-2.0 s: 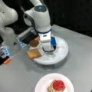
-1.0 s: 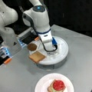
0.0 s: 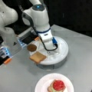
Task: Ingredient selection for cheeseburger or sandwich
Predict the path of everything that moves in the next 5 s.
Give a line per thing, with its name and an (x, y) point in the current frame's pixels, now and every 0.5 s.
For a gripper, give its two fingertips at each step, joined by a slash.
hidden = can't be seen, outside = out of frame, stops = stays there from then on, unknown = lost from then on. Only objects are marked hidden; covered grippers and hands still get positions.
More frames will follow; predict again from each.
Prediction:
gripper: (49, 52)/(46, 45) (49, 51)/(46, 45) (48, 50)/(45, 43) (48, 48)/(45, 41) (46, 48)/(47, 41) (43, 48)/(48, 39) (37, 50)/(45, 40) (32, 54)/(40, 43) (31, 56)/(38, 45) (29, 60)/(33, 48) (30, 62)/(33, 50)

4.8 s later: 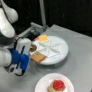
slice of bread: (38, 57) (38, 57) (38, 57) (38, 57) (38, 57) (38, 57) (38, 57) (38, 57) (38, 56) (35, 56) (34, 57)
gripper: (29, 60)/(33, 49) (31, 64)/(33, 53) (31, 65)/(32, 55) (34, 62)/(34, 52) (35, 61)/(36, 51) (36, 61)/(36, 51) (35, 61)/(36, 51) (36, 59)/(36, 54) (35, 57)/(35, 56) (32, 57)/(33, 56) (30, 58)/(30, 56)

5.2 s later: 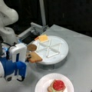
slice of bread: (34, 57) (42, 62) (48, 68) (53, 74) (57, 78) (58, 79) (59, 81) (60, 82) (60, 83) (60, 83) (59, 84)
gripper: (30, 59)/(31, 57) (38, 63)/(39, 61) (49, 73)/(50, 71) (51, 78)/(52, 76) (54, 78)/(55, 76) (55, 80)/(55, 78) (56, 81)/(57, 79) (57, 83)/(57, 81) (57, 83)/(58, 81) (56, 83)/(57, 81) (55, 84)/(56, 82)

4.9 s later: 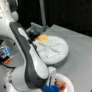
slice of bread: (59, 84) (58, 84) (58, 85) (58, 85) (60, 77) (61, 75) stops
gripper: (55, 84)/(56, 82) (55, 85)/(55, 83) (55, 85)/(55, 83) (54, 85)/(55, 83) (54, 86)/(55, 83) (53, 90)/(55, 79) (53, 90)/(55, 78) (52, 90)/(55, 77) (53, 88)/(57, 73) (52, 83)/(57, 68) (49, 77)/(56, 62)

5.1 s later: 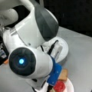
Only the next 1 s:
gripper: (48, 75)/(56, 59) (45, 60)/(55, 47) (38, 50)/(48, 39)

